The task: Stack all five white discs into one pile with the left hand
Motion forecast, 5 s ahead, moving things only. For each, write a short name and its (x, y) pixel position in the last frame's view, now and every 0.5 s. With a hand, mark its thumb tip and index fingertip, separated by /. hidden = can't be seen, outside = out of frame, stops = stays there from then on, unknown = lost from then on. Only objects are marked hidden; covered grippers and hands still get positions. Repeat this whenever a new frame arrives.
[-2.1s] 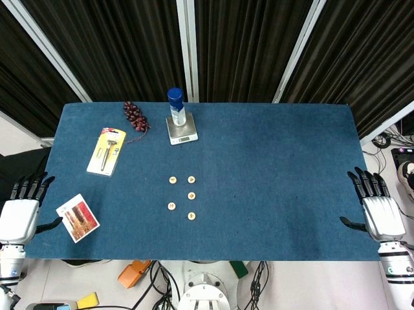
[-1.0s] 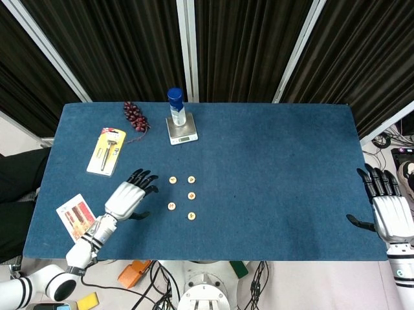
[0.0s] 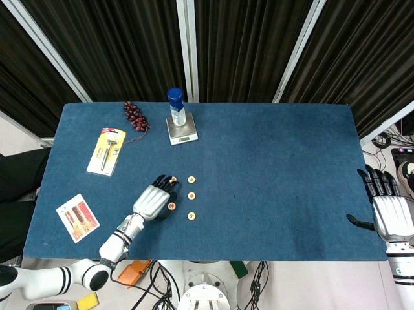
white disc with red character: (171, 206) (175, 201) (191, 180) stops
white disc with dark character: (173, 180) hidden hidden hidden hidden hidden hidden (173, 180) (173, 180) (177, 179) (186, 177)
left robot hand: (169, 210)/(175, 201) (173, 205)/(178, 196) (190, 185)/(193, 175) (189, 183)/(192, 173) (189, 183)/(192, 174) (190, 184)/(193, 173) (184, 185)/(189, 171) (173, 185)/(177, 172) (171, 185)/(173, 175) (176, 183)/(178, 174) (185, 182)/(187, 173)

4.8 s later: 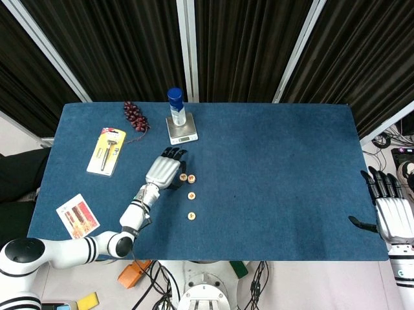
white disc with red character: (191, 196) (191, 196) (191, 196) (191, 196) (191, 196) (191, 196) (191, 196) (191, 196) (191, 196) (193, 196) (194, 183)
left robot hand: (182, 181)/(184, 172) (189, 182)/(191, 173) (190, 182)/(192, 173) (190, 182)/(191, 173) (190, 183)/(194, 169) (192, 197)/(199, 182) (191, 201)/(198, 188) (189, 200)/(196, 190) (189, 200)/(195, 191) (190, 200)/(196, 192) (192, 188)/(196, 178)

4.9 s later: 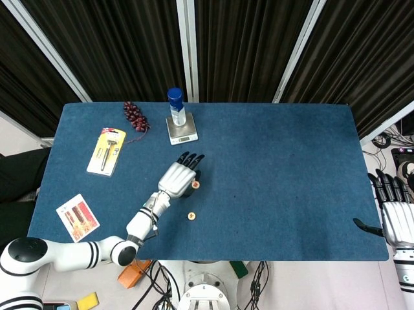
white disc with red character: (195, 185) (191, 176) (191, 176) (191, 176) (191, 176) (191, 176) (191, 176) (191, 176) (191, 176) (191, 176) hidden
white disc with dark character: (191, 216) (191, 216) (191, 216) (191, 216) (191, 216) (191, 216) (191, 216) (191, 216) (191, 216) (194, 206) (197, 186)
left robot hand: (193, 189)/(197, 180) (189, 181)/(192, 171) (190, 181)/(193, 172) (190, 181)/(193, 172) (188, 181)/(193, 170) (191, 183)/(196, 170) (189, 204)/(196, 191) (187, 221)/(196, 209) (188, 221)/(196, 211) (191, 210)/(197, 201) (195, 191)/(199, 182)

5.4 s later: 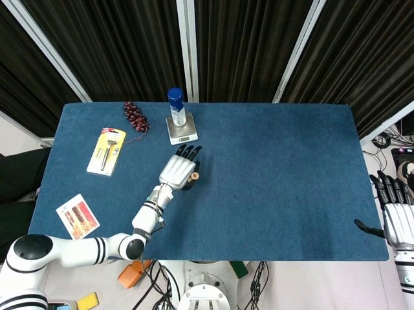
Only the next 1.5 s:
left robot hand: (193, 181)/(197, 171) (190, 181)/(194, 170) (190, 181)/(193, 170) (177, 177)/(182, 153)

